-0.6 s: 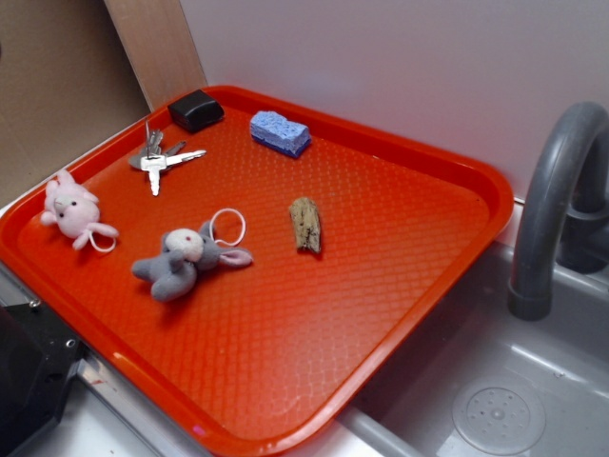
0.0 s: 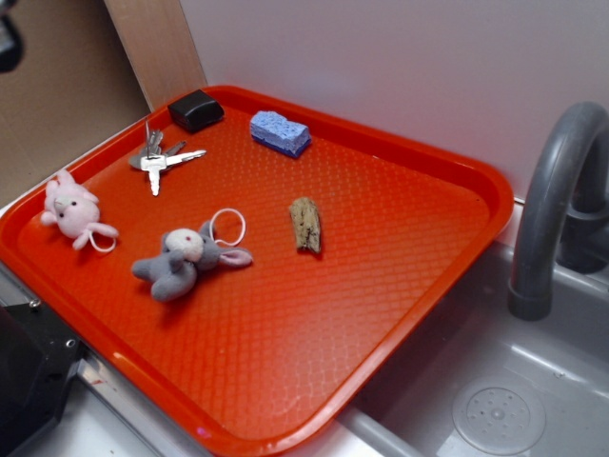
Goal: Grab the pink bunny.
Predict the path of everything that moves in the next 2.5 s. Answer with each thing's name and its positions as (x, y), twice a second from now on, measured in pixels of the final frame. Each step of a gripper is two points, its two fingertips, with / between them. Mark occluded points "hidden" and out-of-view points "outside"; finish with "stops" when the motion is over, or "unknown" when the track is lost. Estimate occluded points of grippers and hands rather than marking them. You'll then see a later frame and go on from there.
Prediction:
pink plush bunny: (74, 210) (74, 210) (74, 210) (74, 210) (74, 210) (85, 204)
black robot gripper: outside outside (44, 100)/(103, 82) (46, 154)/(103, 143) (45, 200)/(99, 196) (69, 216)/(108, 213)

